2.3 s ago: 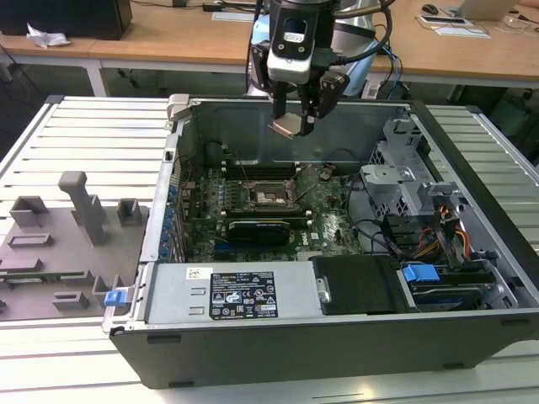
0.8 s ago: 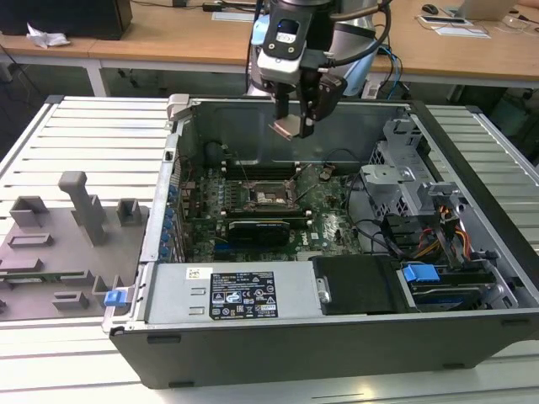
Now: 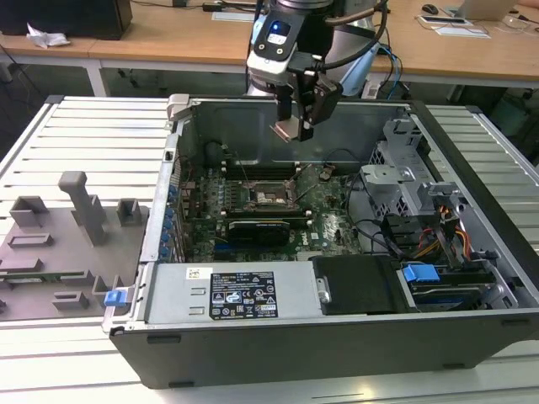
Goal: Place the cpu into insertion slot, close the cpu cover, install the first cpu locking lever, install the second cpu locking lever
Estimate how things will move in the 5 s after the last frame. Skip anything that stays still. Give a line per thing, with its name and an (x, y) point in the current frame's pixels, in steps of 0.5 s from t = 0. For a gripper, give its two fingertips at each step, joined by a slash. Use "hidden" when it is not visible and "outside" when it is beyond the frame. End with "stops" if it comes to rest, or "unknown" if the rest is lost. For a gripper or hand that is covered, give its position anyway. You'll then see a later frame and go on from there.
silver square cpu: (291, 128) (291, 128) (291, 128) (291, 128) (291, 129) (292, 130) (292, 131) (292, 131) (293, 133) (293, 137) (292, 141)
gripper: (303, 139)/(285, 123) (301, 140)/(284, 124) (301, 140)/(284, 124) (301, 141)/(284, 124) (301, 141)/(285, 124) (300, 142)/(286, 125) (300, 144)/(288, 126) (299, 145)/(290, 127) (298, 147)/(291, 128) (296, 149)/(293, 131) (296, 153)/(292, 134)

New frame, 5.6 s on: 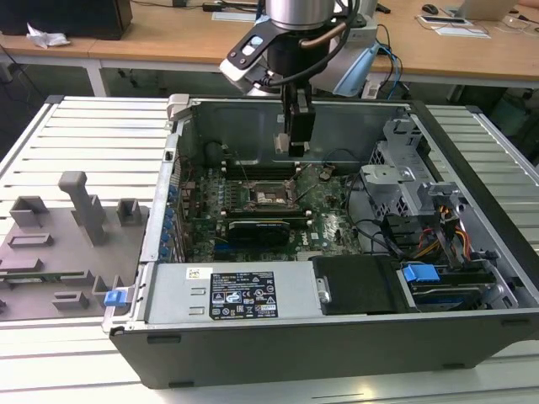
silver square cpu: (291, 143) (289, 146) (287, 149) (286, 151) (284, 152) (283, 153) (281, 154) (279, 156) (277, 157) (277, 163) (276, 167)
gripper: (295, 156)/(291, 138) (293, 159)/(289, 140) (290, 161)/(287, 143) (288, 163)/(285, 145) (287, 165)/(284, 146) (286, 166)/(283, 148) (284, 168)/(281, 149) (282, 169)/(279, 150) (280, 171)/(277, 152) (279, 176)/(276, 157) (279, 180)/(275, 161)

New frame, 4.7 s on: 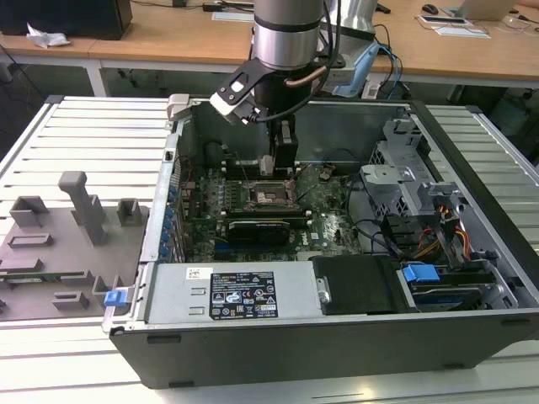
silver square cpu: (276, 165) (276, 169) (275, 172) (275, 172) (275, 174) (275, 177) stops
gripper: (279, 178)/(276, 159) (279, 181)/(275, 163) (278, 185)/(275, 167) (278, 186)/(275, 168) (278, 187)/(275, 168) (278, 190)/(274, 171) (277, 193)/(274, 174) stops

